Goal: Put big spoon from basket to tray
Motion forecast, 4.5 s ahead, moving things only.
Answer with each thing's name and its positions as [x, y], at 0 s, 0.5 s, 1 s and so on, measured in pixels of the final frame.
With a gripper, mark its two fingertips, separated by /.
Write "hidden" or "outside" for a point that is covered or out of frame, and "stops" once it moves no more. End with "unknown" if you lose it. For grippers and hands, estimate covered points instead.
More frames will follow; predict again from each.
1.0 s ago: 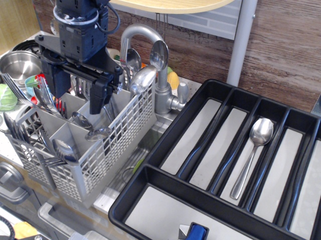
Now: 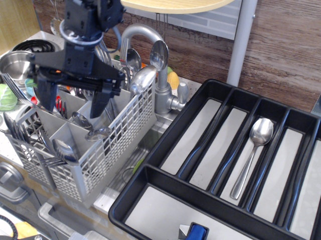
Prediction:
big metal spoon: [72, 163] [72, 163] [72, 163] [72, 164] [78, 138] [85, 106] [109, 94] [160, 111] [211, 129] [219, 151]
black robot gripper: [49, 110]/[94, 117] [37, 133]/[83, 130] [42, 155]/[81, 147] [55, 167]/[72, 162] [57, 129]/[68, 128] [55, 81]/[68, 84] [77, 60]/[89, 65] [133, 79]/[143, 86] [189, 98]/[197, 106] [202, 124]/[210, 130]

